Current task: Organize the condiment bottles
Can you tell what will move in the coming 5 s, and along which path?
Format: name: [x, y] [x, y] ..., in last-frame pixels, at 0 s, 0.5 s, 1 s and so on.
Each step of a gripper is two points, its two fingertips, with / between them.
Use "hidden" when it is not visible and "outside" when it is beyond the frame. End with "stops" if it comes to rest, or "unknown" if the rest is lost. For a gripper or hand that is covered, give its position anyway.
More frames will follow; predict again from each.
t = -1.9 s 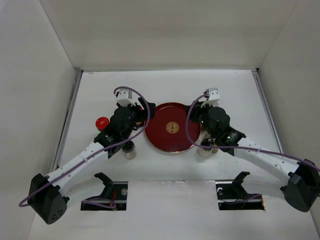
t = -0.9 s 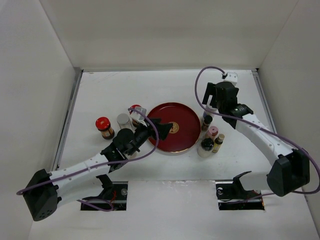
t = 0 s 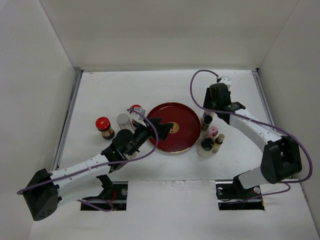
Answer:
white bottle with blue label: [210, 108] [204, 96] [192, 99] [180, 102] stops
white bottle with blue label: [125, 125] [125, 125] [125, 125] [125, 125] hidden hidden [125, 125] hidden [150, 100] [157, 102] [166, 105]
robot's left gripper: [161, 118]/[172, 123] [160, 118]/[172, 122] [158, 116]/[170, 120] [152, 115]/[164, 117] [129, 105]/[144, 101] [113, 118]/[128, 114] [117, 121]/[130, 118] [110, 117]/[123, 115] [127, 90]/[142, 88] [155, 95]/[168, 95] [159, 97]/[171, 98]
robot's right gripper: [207, 103]/[218, 105] [202, 86]/[214, 87] [177, 95]/[187, 94] [172, 93]/[187, 92] [190, 97]/[199, 97] [187, 110]/[201, 109] [186, 110]/[199, 109] [185, 111]/[198, 110] [188, 110]/[201, 110] [197, 107]/[210, 109] [197, 107]/[210, 109]

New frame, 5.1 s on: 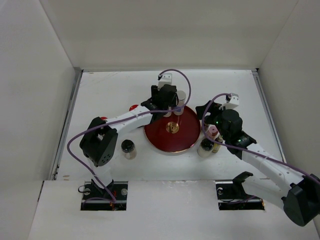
red-lidded sauce jar: [138, 116] [138, 116] [138, 116] [138, 116] [138, 116] hidden hidden hidden hidden [156, 110] [156, 110]
robot's left gripper: [159, 97]/[171, 98] [159, 93]/[172, 93] [138, 94]/[153, 93] [127, 111]/[143, 109] [129, 113]/[142, 112] [128, 116]/[142, 115] [135, 110]/[149, 110] [148, 109]/[161, 109] [149, 107]/[163, 107] [139, 102]/[154, 100] [97, 118]/[112, 110]
robot's right gripper: [197, 107]/[210, 109] [197, 107]/[210, 109] [199, 107]/[208, 109] [193, 108]/[206, 110] [191, 110]/[205, 111] [190, 110]/[204, 112] [190, 110]/[204, 112] [191, 110]/[204, 112] [190, 110]/[204, 112] [192, 111]/[196, 111] [172, 119]/[185, 116]

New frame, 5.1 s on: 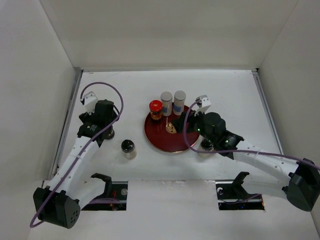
red-lidded sauce jar: [105, 128] [105, 128] [106, 128] [112, 127] hidden hidden hidden [153, 124] stops
robot's left gripper: [95, 124]/[110, 115] [96, 130]/[111, 121] [98, 128]/[109, 121] [107, 122]/[121, 117] [136, 117]/[151, 116] [145, 117]/[159, 117] [146, 120]/[160, 120] [147, 112]/[166, 113] [127, 114]/[141, 111] [104, 126]/[114, 117] [106, 128]/[116, 119]
robot's right gripper: [171, 120]/[184, 116] [170, 122]/[184, 117] [169, 122]/[183, 118] [169, 123]/[183, 118] [171, 121]/[184, 117] [172, 119]/[186, 115] [190, 110]/[195, 110] [202, 118]/[215, 119] [163, 141]/[171, 136] [125, 143]/[138, 133] [119, 147]/[131, 136]

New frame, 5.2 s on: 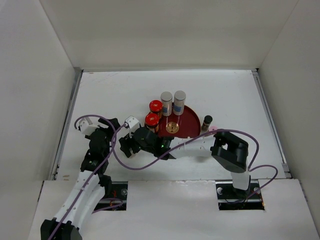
black-capped beige shaker: [129, 149] [145, 135] [167, 120] [171, 120] [170, 117] [170, 116] [170, 116] [170, 116] [170, 116] hidden hidden
black-capped white shaker: [206, 148] [206, 148] [206, 148] [206, 148] [206, 148] [206, 148] [206, 148] [205, 147] [198, 144] [175, 136] [166, 134]
robot's left gripper: [105, 128]/[115, 119] [108, 127]/[118, 118] [125, 124]/[136, 118] [128, 125]/[139, 119] stops
robot's right gripper: [121, 148]/[131, 138] [133, 145]/[141, 137] [167, 110]/[177, 107] [165, 109]/[176, 108] [165, 108]/[179, 106] [195, 128]/[205, 128] [202, 149]/[217, 150] [199, 142]/[213, 143] [196, 139]/[208, 139] [166, 127]/[177, 125] [165, 121]/[177, 118]

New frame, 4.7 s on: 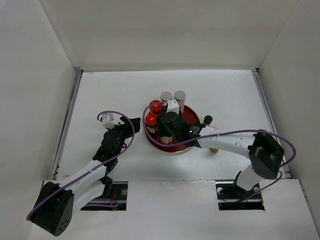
small dark spice bottle: [206, 123] [206, 123] [206, 123] [205, 119] [199, 108] [187, 112] [186, 113] [187, 112] [187, 112] [186, 113] hidden
pink-capped shaker: [211, 134] [211, 134] [211, 134] [211, 134] [211, 134] [211, 134] [211, 134] [211, 134] [211, 134] [207, 131] [191, 124]
robot's right gripper: [159, 128]/[172, 125] [199, 105]/[204, 106] [202, 116]/[214, 117] [205, 116]/[213, 116] [196, 99]/[203, 100] [184, 105]/[194, 105] [197, 105]/[204, 106] [207, 125]/[222, 126] [207, 129]/[218, 130] [210, 125]/[219, 126] [195, 110]/[204, 111]

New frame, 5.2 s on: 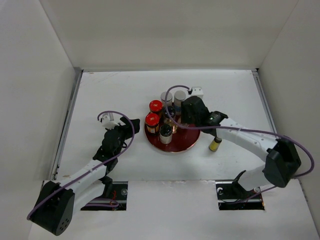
small yellow-label bottle: [216, 143] [216, 143] [216, 143] [216, 143] [215, 140] [207, 128] [198, 124] stops
robot's left gripper: [128, 124]/[138, 119] [127, 124]/[138, 119] [127, 124]/[138, 119] [129, 124]/[139, 119] [129, 124]/[139, 119] [129, 125]/[139, 120] [128, 125]/[138, 120] [127, 126]/[138, 120] [123, 125]/[136, 119] [115, 121]/[131, 112] [116, 117]/[133, 108]
robot's right gripper: [183, 115]/[191, 115] [176, 117]/[188, 115] [214, 111]/[220, 112] [216, 137]/[229, 139] [215, 133]/[221, 133] [213, 117]/[218, 117] [195, 113]/[200, 113] [195, 114]/[200, 114] [191, 110]/[203, 110] [201, 103]/[218, 106] [205, 110]/[220, 115]

